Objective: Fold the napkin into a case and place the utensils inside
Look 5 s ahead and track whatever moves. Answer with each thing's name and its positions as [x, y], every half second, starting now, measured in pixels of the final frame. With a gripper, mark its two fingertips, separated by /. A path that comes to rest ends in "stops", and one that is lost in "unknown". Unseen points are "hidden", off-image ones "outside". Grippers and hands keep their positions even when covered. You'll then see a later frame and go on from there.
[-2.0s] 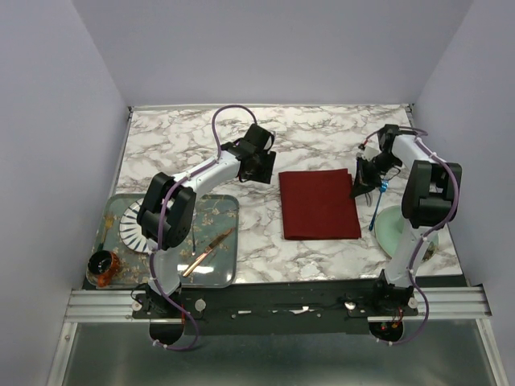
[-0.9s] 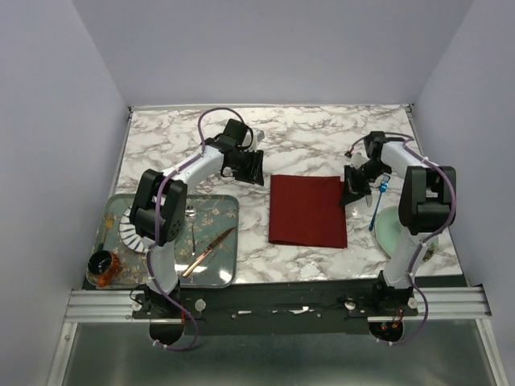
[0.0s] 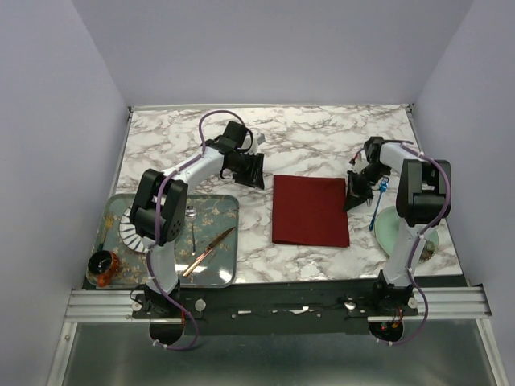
dark red napkin: [311, 211] [308, 211] [301, 205] [299, 200] [302, 205] [303, 206] [302, 206] [302, 207] [300, 211] stops
robot's left gripper: [255, 186]/[264, 187] [277, 208]/[283, 213] [269, 202]/[274, 208] [255, 165]/[265, 173] [235, 136]/[256, 150] [272, 169]/[286, 175] [285, 191]/[297, 186] [276, 198]/[287, 190] [277, 190]/[288, 185] [281, 179]/[293, 174] [267, 183]/[280, 179]
robot's right gripper: [344, 210]/[344, 210] [343, 201]/[349, 203] [336, 169]/[348, 170] [328, 184]/[332, 184] [332, 192]/[344, 192] [319, 150]/[331, 146] [303, 184]/[309, 193] [318, 191]/[324, 204] [315, 203]/[322, 214] [297, 163]/[305, 171] [291, 164]/[299, 177]

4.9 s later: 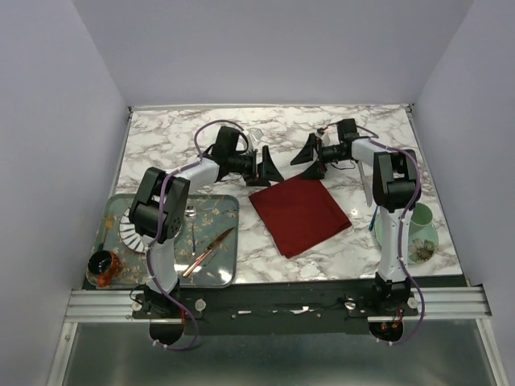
robot's left gripper: [270, 184]/[283, 179] [273, 182]/[285, 179] [270, 200]/[282, 195] [272, 198]/[283, 193] [276, 199]/[286, 194] [299, 172]/[308, 170] [300, 178]/[311, 173] [274, 165]/[281, 176] [275, 233]/[273, 245] [287, 235]/[282, 248] [287, 243]/[286, 244]
robot's right gripper: [291, 165]/[299, 178] [298, 165]/[305, 177] [308, 199]/[314, 215] [317, 201]/[323, 214] [325, 208]/[332, 224] [328, 197]/[335, 210] [329, 192]/[337, 200] [327, 204]/[334, 207] [329, 203]/[337, 205] [325, 189]/[338, 193] [323, 196]/[331, 197]

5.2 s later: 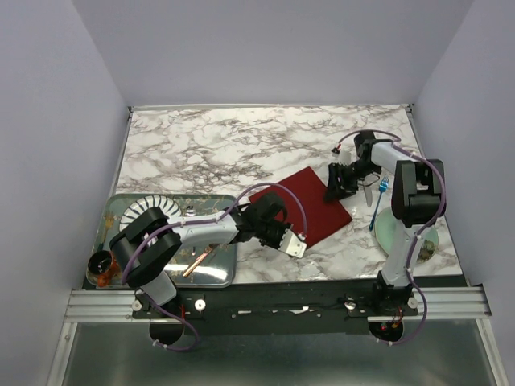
robot's left gripper: [289, 242]/[289, 242] [302, 203]/[302, 203] [298, 181]/[298, 181] [303, 177]/[303, 177] [304, 177]/[304, 177] [304, 174]/[304, 174] [303, 174]/[303, 174] [299, 171]/[302, 175] [280, 168]/[291, 171] [286, 198]/[295, 190] [280, 201]/[289, 192]
robot's right gripper: [324, 200]/[332, 201] [324, 185]/[337, 187] [324, 178]/[330, 179] [323, 182]/[329, 184] [324, 189]/[330, 191] [326, 193]/[331, 194] [326, 193]/[334, 193] [327, 193]/[334, 194] [314, 194]/[322, 200] [299, 199]/[306, 210] [308, 201]/[312, 215]

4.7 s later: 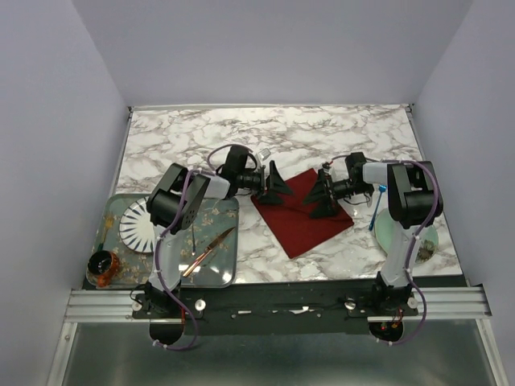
dark red napkin: [302, 212] [302, 212] [303, 212] [303, 212] [302, 214] [302, 217] [302, 217] [304, 226] [302, 235] [299, 238] [298, 238]
robot's left gripper: [283, 201]/[292, 192] [279, 201]/[287, 193] [277, 201]/[285, 193] [289, 184]/[297, 180] [276, 194]/[285, 188] [276, 198]/[283, 197] [278, 183]/[283, 186] [283, 206]/[284, 207] [269, 231]/[274, 234] [286, 187]/[292, 193] [288, 204]/[291, 208]
robot's right gripper: [304, 203]/[310, 216] [312, 202]/[315, 215] [319, 209]/[325, 222] [316, 199]/[323, 209] [311, 209]/[320, 220] [317, 203]/[324, 206] [328, 200]/[337, 201] [335, 202]/[343, 201] [330, 191]/[341, 190] [338, 208]/[352, 211] [332, 213]/[345, 221]

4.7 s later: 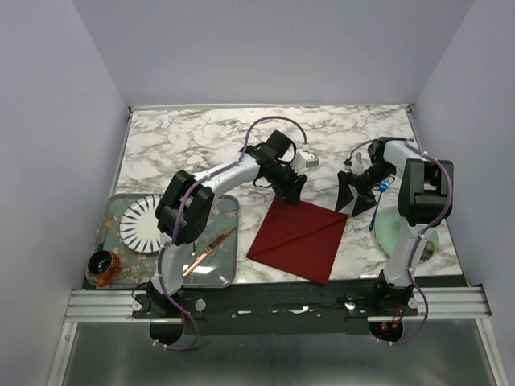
robot's left gripper: [294, 199]/[298, 204] [288, 205]/[291, 208] [288, 204]/[292, 208] [307, 195]/[310, 209] [328, 204]/[325, 219] [328, 210]/[325, 219] [319, 220]/[319, 221] [319, 220]/[318, 221] [319, 220]/[318, 221] [319, 220]/[318, 221] [327, 211]/[323, 221]
robot's right gripper: [337, 211]/[352, 216] [328, 209]/[338, 217] [328, 202]/[335, 208] [327, 204]/[333, 210] [327, 207]/[331, 214] [326, 206]/[330, 212] [329, 203]/[336, 210] [336, 205]/[352, 210] [328, 204]/[338, 213] [326, 204]/[333, 215] [327, 208]/[336, 219]

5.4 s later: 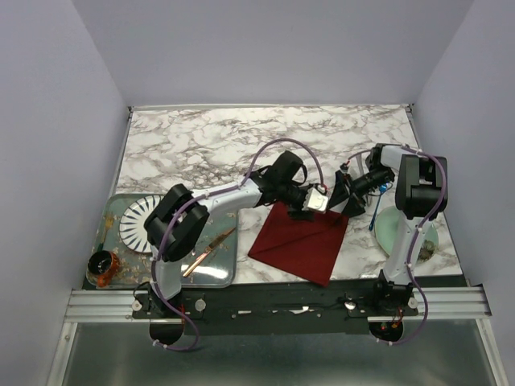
dark red napkin: [299, 239] [299, 238] [299, 238] [299, 238] [299, 239] [296, 240] [300, 239] [301, 240] [303, 240] [305, 225] [306, 179]
robot's left gripper: [320, 206]/[315, 221] [285, 174]/[288, 185] [282, 177]/[285, 188] [281, 178]/[285, 188] [279, 180]/[286, 189] [277, 191]/[284, 196] [277, 195]/[282, 199] [278, 199]/[280, 201] [279, 201]/[281, 203] [281, 204]/[281, 204] [281, 154]/[281, 154]
robot's right gripper: [328, 207]/[339, 219] [336, 209]/[346, 215] [334, 216]/[345, 220] [337, 219]/[345, 220] [340, 219]/[341, 219] [337, 219]/[337, 219] [338, 216]/[338, 216] [338, 216]/[338, 216] [339, 214]/[339, 214] [339, 210]/[339, 210] [344, 162]/[344, 162]

